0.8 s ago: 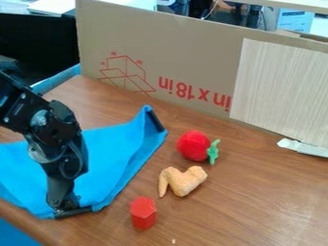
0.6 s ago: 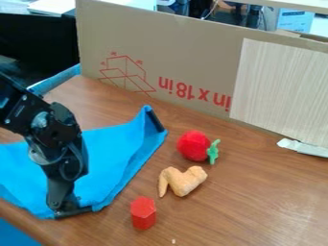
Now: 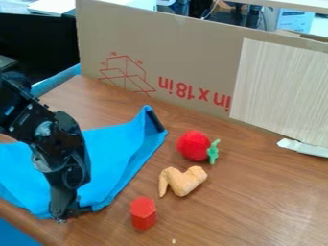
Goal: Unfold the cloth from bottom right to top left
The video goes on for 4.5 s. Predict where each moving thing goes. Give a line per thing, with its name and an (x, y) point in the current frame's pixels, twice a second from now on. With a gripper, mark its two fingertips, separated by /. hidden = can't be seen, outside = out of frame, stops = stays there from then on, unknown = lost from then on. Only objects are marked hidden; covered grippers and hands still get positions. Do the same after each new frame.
blue cloth: (73, 164) (73, 164) (73, 164) (73, 164) (73, 164) (74, 161) (75, 152) (77, 143) stops
black robot gripper: (61, 221)/(75, 212) (62, 227)/(74, 215) (62, 227)/(72, 210) (60, 223)/(68, 208) (66, 182)/(68, 172) (74, 137)/(72, 130) (83, 111)/(85, 106) (92, 86)/(98, 81) (93, 82)/(104, 76) (93, 83)/(107, 76)

